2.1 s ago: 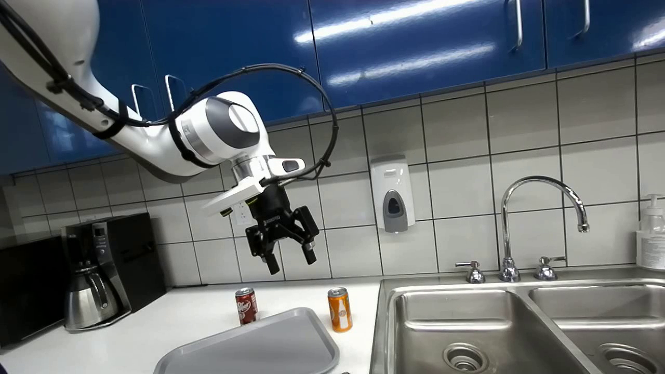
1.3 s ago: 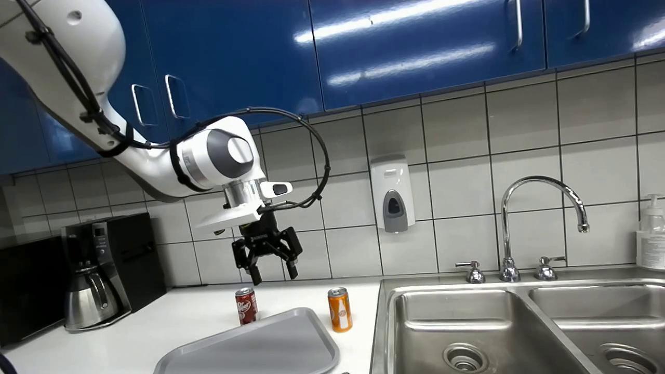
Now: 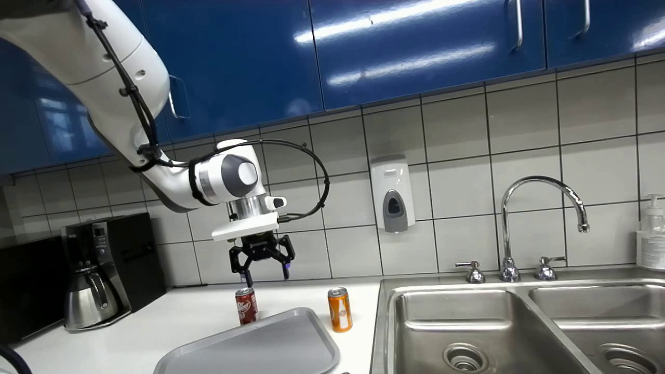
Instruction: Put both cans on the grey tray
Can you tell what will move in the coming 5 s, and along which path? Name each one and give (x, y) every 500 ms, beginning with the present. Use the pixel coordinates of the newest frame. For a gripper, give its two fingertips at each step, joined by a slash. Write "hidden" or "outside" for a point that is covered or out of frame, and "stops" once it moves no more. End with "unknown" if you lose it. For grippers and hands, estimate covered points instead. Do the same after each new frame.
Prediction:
gripper: (287, 278)/(253, 287) (276, 280)/(242, 289) (268, 283)/(234, 293) (260, 289)/(227, 300) (254, 294)/(220, 304) (255, 298)/(223, 308) (255, 300)/(225, 309) (258, 300)/(229, 308) stops

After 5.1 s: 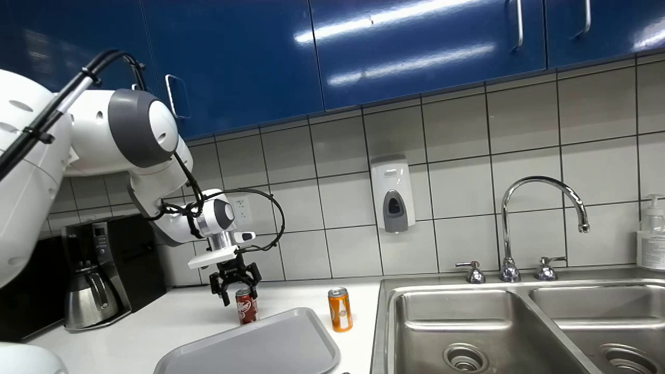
red soda can: (246, 306) (246, 306) (246, 306) (246, 305) (248, 303) (248, 300) (244, 298) (240, 307) (236, 315) (232, 324) (229, 331)
gripper: (255, 298)/(229, 305) (260, 303)/(234, 310) (258, 305)/(238, 310) (256, 305)/(239, 310) (258, 302)/(241, 307) (258, 298)/(241, 303) (254, 296)/(236, 301) (251, 302)/(232, 307) (249, 311)/(229, 316) (243, 321)/(222, 327) (240, 329)/(218, 335)

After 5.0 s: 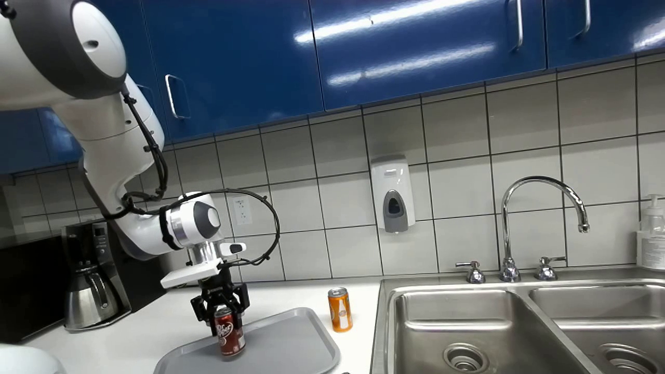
gripper: (240, 329)/(218, 335) (242, 330)/(215, 337) (245, 325)/(213, 333) (249, 309)/(218, 317) (256, 299)/(226, 305) (274, 294)/(245, 299) (290, 295)/(261, 299) (307, 302)/(279, 304) (324, 309)/(296, 311) (335, 311)/(308, 312) (343, 313)/(317, 313)

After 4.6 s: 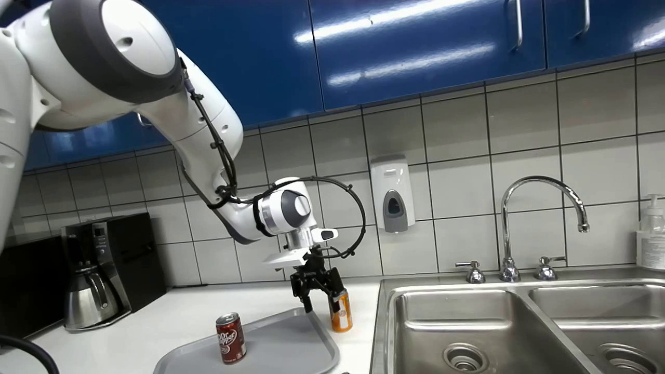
orange soda can: (340, 310) (340, 310) (340, 310) (340, 310) (343, 310) (342, 308) (341, 305) (336, 300) (324, 295) (313, 299) (302, 308)
gripper: (337, 311)/(311, 313) (344, 313)/(319, 313) (349, 313)/(325, 311) (354, 313)/(330, 311) (352, 314)/(335, 313) (351, 314)/(335, 312) (350, 311)/(334, 309) (345, 303)/(329, 301) (334, 298)/(317, 296) (320, 299)/(303, 297) (309, 310)/(291, 309)

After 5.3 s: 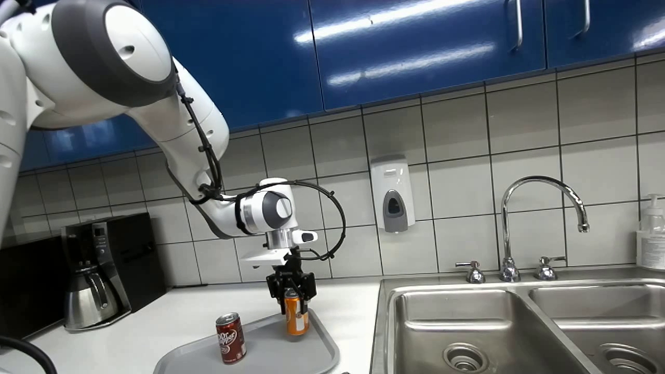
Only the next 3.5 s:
gripper: (306, 314)/(287, 314) (303, 319)/(284, 320) (304, 325)/(284, 327) (308, 319)/(279, 322) (307, 306)/(279, 309) (304, 295)/(275, 298) (291, 291)/(260, 295) (275, 288)/(242, 293)

